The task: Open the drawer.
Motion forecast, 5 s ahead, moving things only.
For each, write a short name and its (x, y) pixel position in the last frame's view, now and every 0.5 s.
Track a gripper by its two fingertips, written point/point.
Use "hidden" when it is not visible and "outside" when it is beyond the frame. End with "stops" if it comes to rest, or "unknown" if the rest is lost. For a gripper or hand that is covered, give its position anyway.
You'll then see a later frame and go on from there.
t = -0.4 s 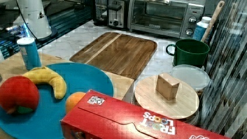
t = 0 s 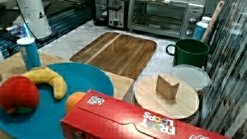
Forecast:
robot gripper: outside outside outside (103, 31)/(117, 26) (99, 36)/(115, 31) (95, 42)/(112, 37) (92, 52)/(109, 47) (88, 64)/(105, 60) (87, 70)/(103, 67) stops

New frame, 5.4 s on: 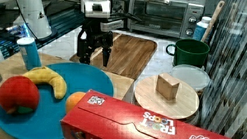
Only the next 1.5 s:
robot gripper: (87, 70)/(105, 67) (96, 63)/(112, 60) (105, 57)/(118, 54) (114, 50)/(125, 47)

